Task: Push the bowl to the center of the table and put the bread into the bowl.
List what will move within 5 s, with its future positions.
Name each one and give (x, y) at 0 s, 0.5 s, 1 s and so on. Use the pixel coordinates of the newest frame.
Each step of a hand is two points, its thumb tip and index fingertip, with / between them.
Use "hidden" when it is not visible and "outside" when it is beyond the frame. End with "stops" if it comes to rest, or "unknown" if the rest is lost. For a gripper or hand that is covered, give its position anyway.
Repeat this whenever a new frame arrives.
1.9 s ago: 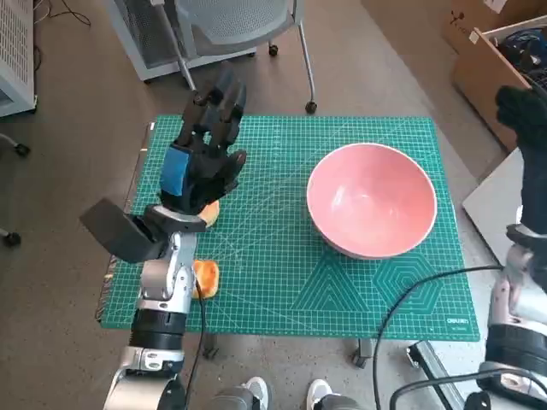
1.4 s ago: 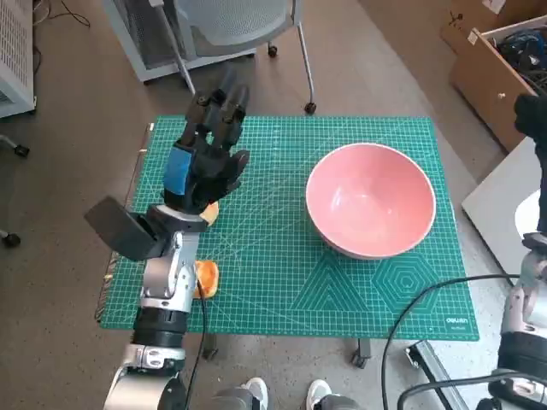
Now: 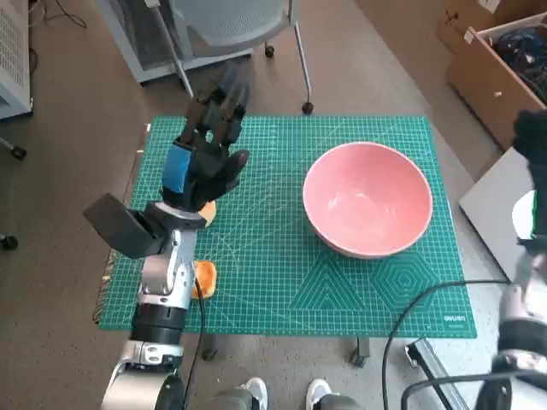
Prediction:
pink bowl: (372, 201) (372, 201) (372, 201) (359, 202) (339, 204) (315, 206) (303, 207) (300, 207) stops
hand on the left: (245, 154)/(231, 69) (236, 149)/(220, 60) (229, 152)/(210, 60) (224, 155)/(204, 62) (218, 155)/(197, 62) (214, 156)/(191, 64) (212, 161)/(188, 67) (208, 168)/(184, 71) (205, 175)/(180, 74) (206, 223)/(205, 132) (197, 272)/(208, 196)
hand on the right: (545, 143)/(522, 117) (521, 135)/(480, 123) (477, 130)/(440, 127) (448, 126)/(414, 126) (423, 122)/(390, 124) (395, 120)/(363, 122) (400, 112)/(362, 111) (426, 101)/(379, 91) (452, 89)/(396, 72) (480, 111)/(413, 79) (475, 113)/(409, 81)

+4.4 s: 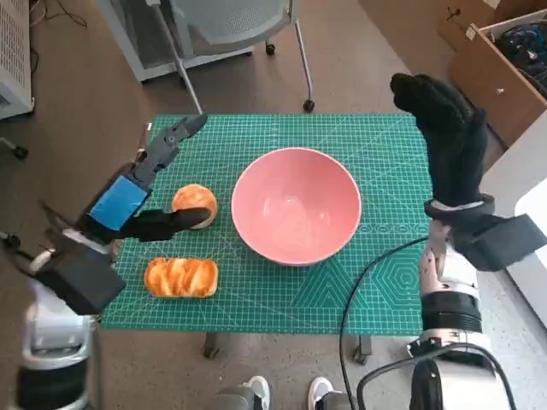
long striped bread: (181, 278) (181, 278) (181, 278) (181, 278) hidden (184, 296) (192, 237) (232, 188) (279, 180) (306, 209) (312, 215)
hand on the left: (208, 214)/(204, 119) (198, 262)/(207, 184) (190, 286)/(215, 214) (195, 297)/(217, 240) (198, 300)/(215, 260) (198, 316)/(217, 275) (199, 266)/(225, 211) (235, 219)/(265, 160) (279, 202)/(313, 145) (296, 212)/(343, 152) (299, 203)/(337, 122)
hand on the right: (481, 111)/(414, 79) (476, 112)/(410, 81) (472, 113)/(406, 81) (470, 113)/(403, 83) (475, 113)/(406, 82) (477, 116)/(410, 83) (473, 116)/(408, 85) (472, 114)/(406, 85) (476, 115)/(409, 84) (484, 121)/(416, 87) (483, 122)/(417, 88)

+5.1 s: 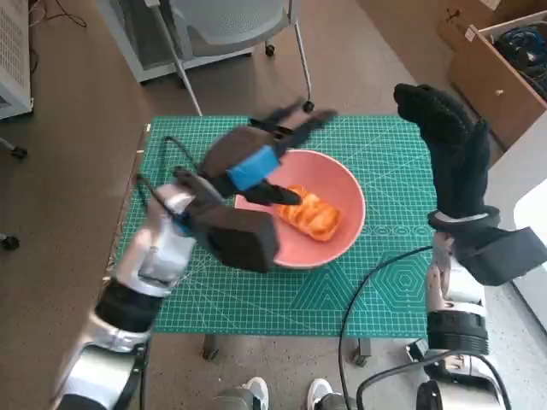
round bread bun: hidden (197, 207) (197, 207) (197, 207) (197, 207) hidden (202, 193) (222, 167) (281, 174) (308, 197) (296, 215)
hand on the left: (299, 200)/(333, 114) (221, 181)/(220, 65) (174, 212)/(176, 114) (196, 227)/(203, 142) (215, 226)/(226, 156) (214, 224)/(224, 175) (212, 218)/(227, 177) (226, 196)/(256, 153) (278, 203)/(317, 162) (297, 224)/(350, 173) (266, 177)/(286, 102)
hand on the right: (483, 122)/(417, 88) (481, 120)/(416, 88) (477, 114)/(412, 86) (473, 112)/(406, 85) (480, 110)/(410, 82) (490, 111)/(419, 81) (503, 111)/(429, 77) (505, 110)/(431, 74) (485, 113)/(416, 81) (488, 114)/(419, 84) (478, 110)/(409, 80)

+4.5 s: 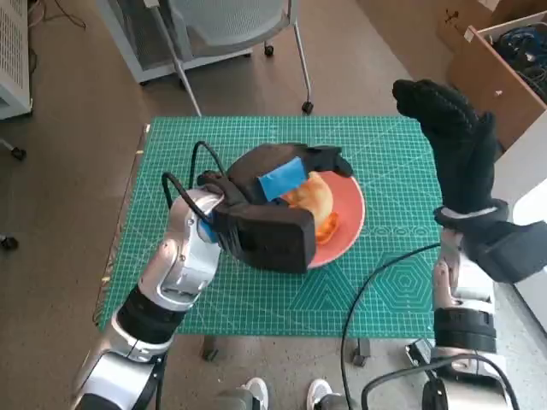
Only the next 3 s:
round bread bun: (308, 197) (296, 215) (284, 233) (283, 238) stops
hand on the left: (297, 224)/(350, 173) (266, 177)/(286, 102) (234, 130)/(221, 31) (217, 120)/(194, 11) (216, 125)/(190, 9) (222, 128)/(196, 11) (229, 130)/(203, 12)
hand on the right: (488, 114)/(419, 84) (478, 110)/(409, 80) (469, 107)/(400, 76) (460, 86)/(387, 55) (455, 68)/(380, 40) (453, 65)/(379, 37) (451, 64)/(379, 37)

